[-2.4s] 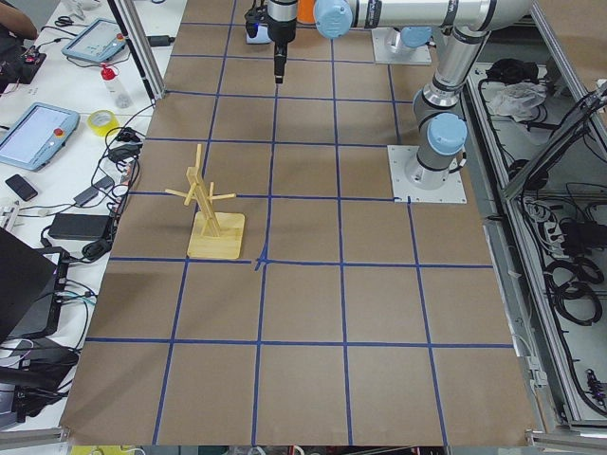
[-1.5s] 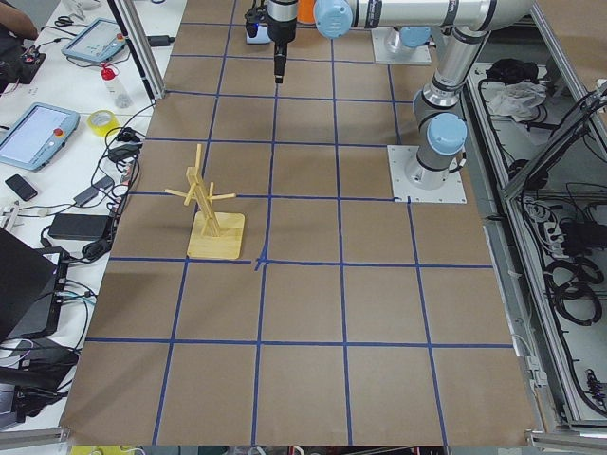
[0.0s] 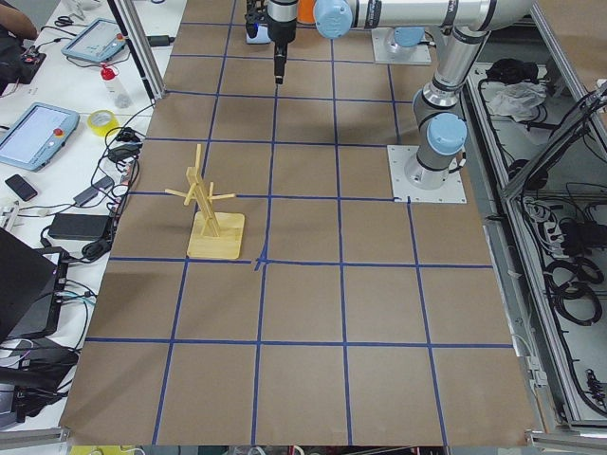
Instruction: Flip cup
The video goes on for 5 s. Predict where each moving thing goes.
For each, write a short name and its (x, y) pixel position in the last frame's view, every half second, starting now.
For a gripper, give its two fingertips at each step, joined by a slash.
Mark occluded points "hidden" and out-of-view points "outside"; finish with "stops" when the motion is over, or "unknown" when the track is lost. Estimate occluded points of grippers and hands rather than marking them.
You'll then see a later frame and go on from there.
light blue cup: (259, 35) (259, 35) (259, 35) (257, 33) (255, 31) (255, 37) (258, 57) (260, 77) (266, 91) (271, 100) (271, 103)
robot's right gripper: (251, 24)/(252, 12) (249, 35)/(251, 23) (250, 40)/(251, 28) (251, 42)/(253, 30) (249, 40)/(250, 29) (248, 41)/(246, 32) (251, 58)/(244, 47) (265, 85)/(250, 75) (275, 99)/(257, 93) (279, 107)/(261, 102) (280, 108)/(261, 104)

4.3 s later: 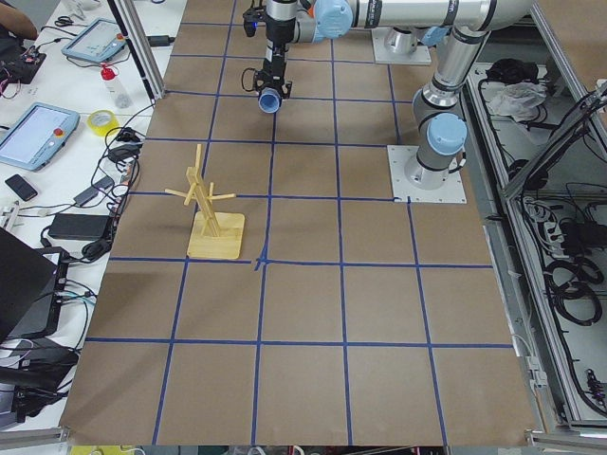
robot's left gripper: (276, 86)/(278, 69) (276, 87)/(277, 69) (276, 87)/(278, 70) (275, 88)/(276, 71) (274, 93)/(275, 75) (261, 96)/(261, 74) (258, 104)/(256, 81) (264, 112)/(263, 90) (267, 111)/(266, 89) (267, 108)/(267, 87) (266, 100)/(266, 93)
robot's right gripper: (278, 106)/(260, 101) (280, 108)/(261, 104) (279, 104)/(258, 98) (275, 82)/(253, 74) (273, 33)/(254, 23) outside outside outside outside stops

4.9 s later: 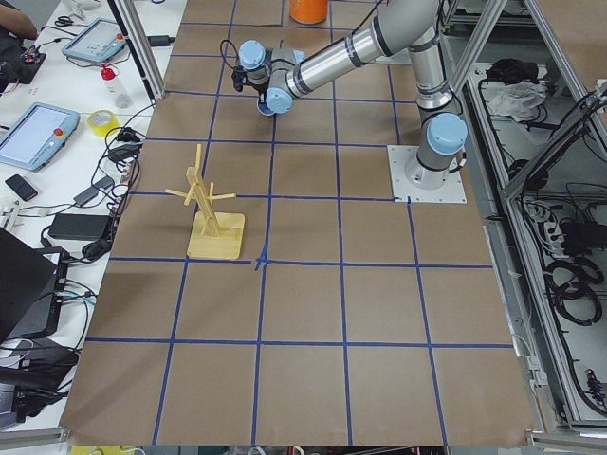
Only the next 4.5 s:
light blue cup: (267, 104) (258, 106) (248, 108) (229, 114) (219, 128) (219, 149) (222, 153) stops
robot's left gripper: (266, 102)/(266, 92) (261, 102)/(262, 95) (247, 99)/(247, 98) (228, 98)/(229, 96) (217, 120)/(218, 119) (220, 140)/(220, 139) (222, 145)/(223, 143) (224, 146)/(227, 138) (229, 129)/(236, 111) (259, 99)/(261, 80)

